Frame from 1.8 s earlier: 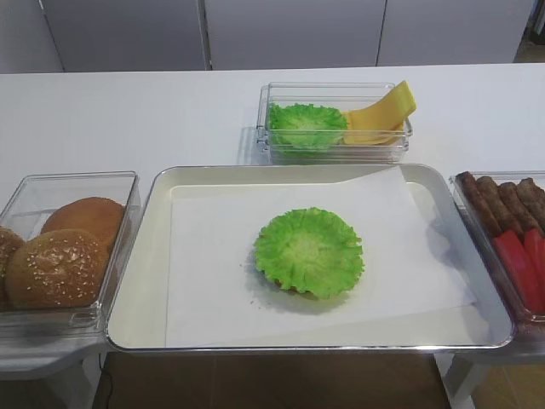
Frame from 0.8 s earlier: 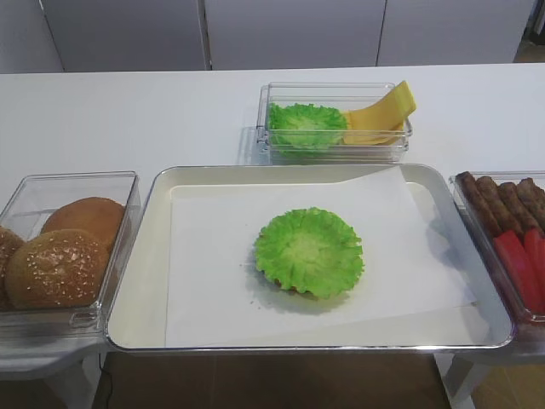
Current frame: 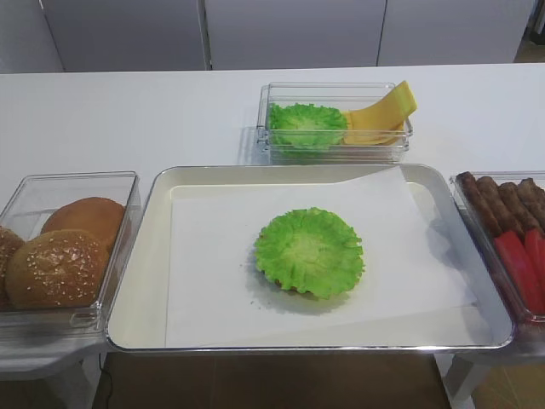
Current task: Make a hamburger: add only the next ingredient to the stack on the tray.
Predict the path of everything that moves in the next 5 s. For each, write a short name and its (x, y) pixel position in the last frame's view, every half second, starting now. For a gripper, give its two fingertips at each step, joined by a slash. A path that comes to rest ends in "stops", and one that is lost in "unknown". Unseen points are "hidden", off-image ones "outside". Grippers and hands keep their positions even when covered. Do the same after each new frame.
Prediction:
robot's right gripper: outside outside outside (520, 225)/outside (494, 256)/(524, 248) (498, 249)/(520, 242) (501, 259)/(524, 252) (507, 258)/(518, 254) (509, 257)/(513, 256) (516, 244)/(516, 244) (498, 260)/(526, 251)

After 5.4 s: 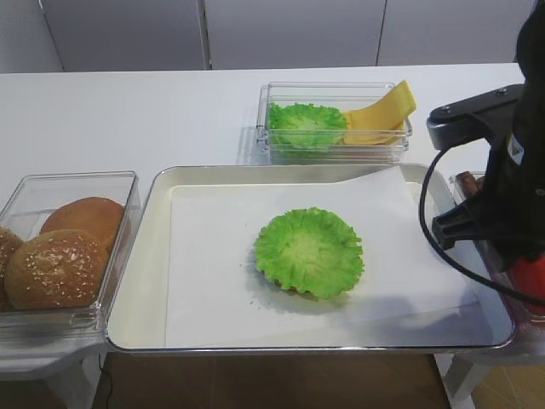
red tomato slice: (525, 272) (525, 272) (523, 272) (521, 270) (522, 263) (518, 241) (511, 209) (485, 182) (416, 181) (356, 191) (343, 205)
robot's right gripper: (500, 265)/(521, 258) (506, 263)/(521, 258) (510, 261)/(523, 256) (515, 257)/(522, 254) (521, 244)/(527, 242) (533, 227)/(540, 225) (523, 179)/(530, 178) (506, 141)/(512, 140) (419, 152)/(425, 150) (353, 162)/(358, 160) (341, 183)/(346, 181)

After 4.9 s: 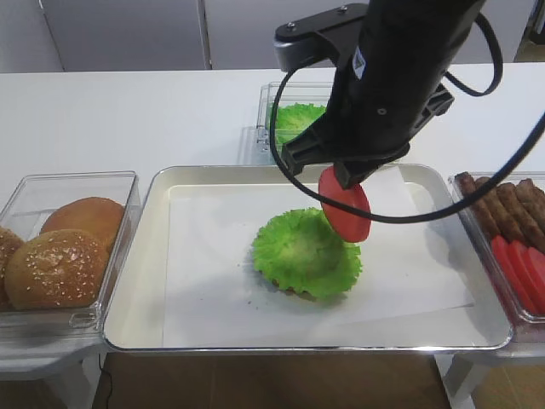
red tomato slice: (344, 204) (337, 211) (333, 213) (331, 216) (323, 227) (309, 244) (303, 251) stops
robot's right gripper: (342, 181)/(347, 178) (330, 190)/(335, 188) (328, 192)/(332, 190) (322, 202)/(332, 198) (310, 209)/(336, 200) (291, 215)/(342, 200) (408, 167)/(459, 162) (530, 138)/outside outside outside outside

